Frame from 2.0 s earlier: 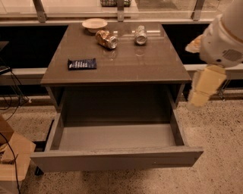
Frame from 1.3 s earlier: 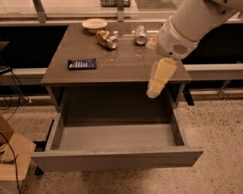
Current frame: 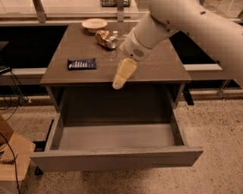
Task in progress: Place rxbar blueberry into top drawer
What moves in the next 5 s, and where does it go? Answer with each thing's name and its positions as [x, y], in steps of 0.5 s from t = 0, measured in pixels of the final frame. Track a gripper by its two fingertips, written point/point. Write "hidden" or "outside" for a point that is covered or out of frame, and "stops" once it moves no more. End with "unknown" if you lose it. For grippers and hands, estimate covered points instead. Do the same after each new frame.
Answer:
dark blue rxbar blueberry bar: [82, 64] [82, 64] [82, 64] [82, 64] [82, 64] [82, 64] [82, 64] [82, 64] [80, 66] [79, 67] [78, 67]
robot gripper: [116, 87]/[121, 47] [106, 84]/[113, 49] [96, 80]/[104, 50] [87, 78]/[94, 49] [80, 79]/[85, 51] [77, 80]/[81, 54] [78, 78]/[82, 55] [78, 76]/[82, 57] [78, 74]/[80, 59] [78, 72]/[79, 61] [78, 72]/[78, 62]

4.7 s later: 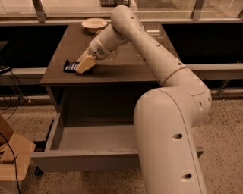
dark blue rxbar blueberry bar: [78, 67] [80, 63] [86, 48] [87, 46] [92, 59] [104, 74] [114, 91] [122, 106] [129, 115] [141, 120] [148, 122]
robot gripper: [78, 72]/[78, 62] [80, 67]/[80, 56] [86, 54]/[85, 39] [87, 53]/[87, 37] [92, 65]/[92, 50] [105, 80]/[106, 65] [115, 97]/[117, 82] [121, 113]/[124, 98] [126, 122]/[130, 107] [138, 126]/[143, 113] [145, 128]/[150, 116]

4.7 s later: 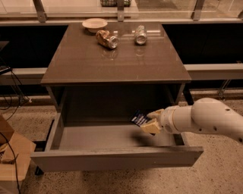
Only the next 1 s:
dark blue rxbar blueberry bar: [145, 122] [149, 122] [153, 122]
robot gripper: [142, 128]/[148, 116] [146, 128]/[151, 116] [149, 128]/[155, 116]

